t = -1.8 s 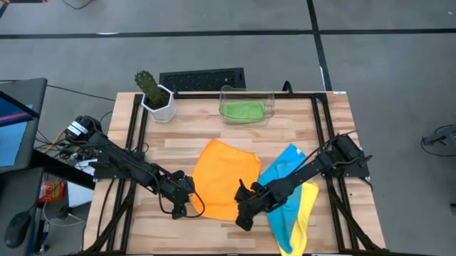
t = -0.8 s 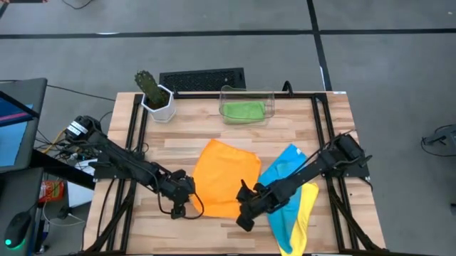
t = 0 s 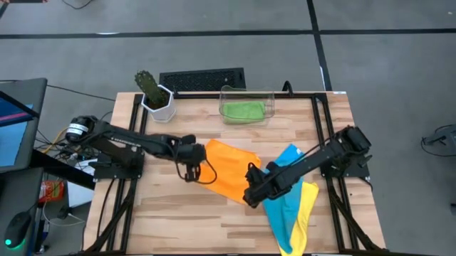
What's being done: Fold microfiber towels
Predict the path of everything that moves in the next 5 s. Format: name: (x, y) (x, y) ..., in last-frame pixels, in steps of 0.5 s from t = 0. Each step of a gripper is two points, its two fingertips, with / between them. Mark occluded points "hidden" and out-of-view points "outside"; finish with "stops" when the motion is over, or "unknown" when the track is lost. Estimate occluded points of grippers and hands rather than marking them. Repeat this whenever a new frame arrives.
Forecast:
orange microfiber towel: (227, 171) (227, 167) (228, 166) (228, 165) (228, 164) (228, 164) (228, 164) (228, 164) (227, 165) (219, 174) (209, 185)
robot's left gripper: (201, 161)/(201, 161) (205, 146)/(205, 146) (205, 147)/(205, 147) (202, 146)/(202, 146) (204, 141)/(205, 147) (199, 145)/(201, 154) (208, 166)/(206, 175) (199, 166)/(197, 174) (196, 166)/(196, 168) (187, 193)/(187, 194) (180, 206)/(180, 207)
robot's right gripper: (255, 183)/(256, 183) (260, 168)/(261, 167) (257, 163)/(258, 161) (256, 161)/(257, 160) (259, 162)/(263, 157) (260, 164)/(267, 156) (252, 195)/(254, 185) (248, 199)/(250, 189) (250, 196)/(250, 194) (245, 196)/(245, 196) (251, 204)/(251, 201)

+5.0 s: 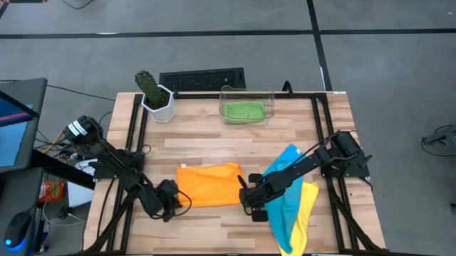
orange microfiber towel: (209, 185) (205, 194) (205, 195) (205, 195) (205, 195) (205, 195) (207, 192) (206, 191) (206, 191) (206, 191) (205, 183)
robot's left gripper: (180, 206)/(180, 207) (175, 216)/(176, 223) (176, 215)/(177, 221) (186, 199)/(187, 202) (193, 210)/(193, 210) (194, 212)/(194, 212) (193, 212)/(193, 212) (194, 210)/(194, 210) (193, 211)/(193, 211) (188, 217)/(188, 217) (181, 206)/(181, 206)
robot's right gripper: (251, 204)/(251, 201) (233, 193)/(233, 185) (218, 184)/(219, 179) (218, 183)/(219, 179) (212, 181)/(213, 176) (209, 184)/(209, 179) (208, 161)/(210, 157) (218, 203)/(218, 198) (229, 202)/(230, 197) (228, 202)/(229, 197) (226, 193)/(227, 188)

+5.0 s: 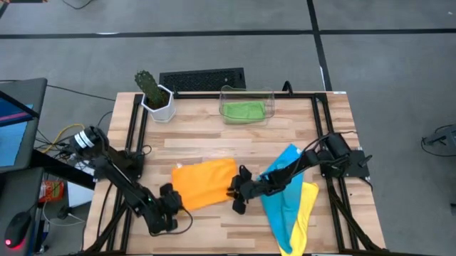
orange microfiber towel: (205, 183) (204, 174) (204, 174) (204, 174) (205, 175) (202, 175) (201, 175) (200, 176) stops
robot's left gripper: (181, 206)/(181, 206) (175, 189)/(175, 189) (184, 185)/(184, 185) (192, 189)/(194, 191) (194, 191)/(195, 193) (194, 191)/(195, 193) (196, 186)/(197, 188) (196, 187)/(197, 189) (204, 194)/(205, 196) (202, 200)/(203, 202) (200, 201)/(201, 203)
robot's right gripper: (226, 193)/(227, 188) (219, 166)/(220, 161) (229, 197)/(227, 190) (232, 201)/(231, 193) (230, 197)/(230, 195) (217, 193)/(216, 192) (208, 195)/(207, 194) (202, 196)/(202, 194) (202, 199)/(199, 192) (204, 191)/(201, 184) (210, 181)/(208, 175)

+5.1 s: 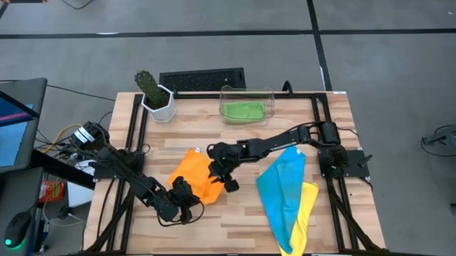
robot's left gripper: (200, 199)/(201, 201) (198, 194)/(198, 197) (196, 189)/(197, 191) (198, 188)/(199, 190) (202, 185)/(202, 187) (203, 189)/(204, 191) (203, 193)/(204, 195) (200, 192)/(200, 194) (195, 189)/(195, 191) stops
robot's right gripper: (212, 184)/(209, 179) (210, 196)/(204, 188) (209, 203)/(203, 195) (209, 202)/(206, 197) (202, 197)/(202, 196) (201, 199)/(200, 197) (201, 198)/(199, 194) (206, 187)/(201, 178) (216, 180)/(212, 173) (214, 174)/(211, 167) (214, 175)/(212, 170)

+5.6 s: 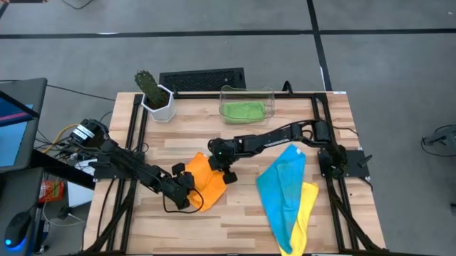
robot's left gripper: (194, 186)/(195, 188) (194, 186)/(194, 188) (196, 185)/(196, 187) (204, 186)/(205, 188) (198, 192)/(199, 194) (196, 199)/(197, 200) (206, 204)/(207, 206) (198, 199)/(198, 201) (192, 193)/(193, 195) (182, 186)/(183, 187) (181, 189)/(183, 191)
robot's right gripper: (212, 169)/(212, 169) (215, 168)/(214, 165) (207, 180)/(206, 172) (210, 203)/(210, 195) (210, 207)/(211, 202) (217, 202)/(218, 199) (214, 214)/(215, 211) (207, 208)/(208, 205) (203, 213)/(203, 212) (202, 204)/(202, 203) (209, 199)/(209, 198)

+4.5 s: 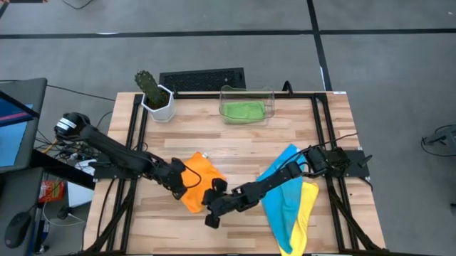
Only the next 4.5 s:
orange microfiber towel: (199, 182) (203, 184) (207, 186) (212, 188) (212, 188) (212, 188) (212, 188) (209, 191) (207, 194) (207, 194)
robot's left gripper: (182, 186)/(183, 187) (181, 189)/(183, 191) (203, 209)/(204, 211) (212, 206)/(213, 208) (207, 216)/(208, 218) (200, 219)/(201, 220) (198, 203)/(198, 203) (191, 212)/(191, 212) (192, 217)/(192, 217) (193, 218)/(193, 219)
robot's right gripper: (202, 204)/(202, 203) (209, 199)/(209, 198) (219, 196)/(219, 195) (221, 218)/(222, 216) (222, 217)/(223, 214) (222, 208)/(222, 207) (223, 210)/(223, 209) (222, 203)/(222, 203) (217, 208)/(217, 208) (222, 198)/(223, 198)

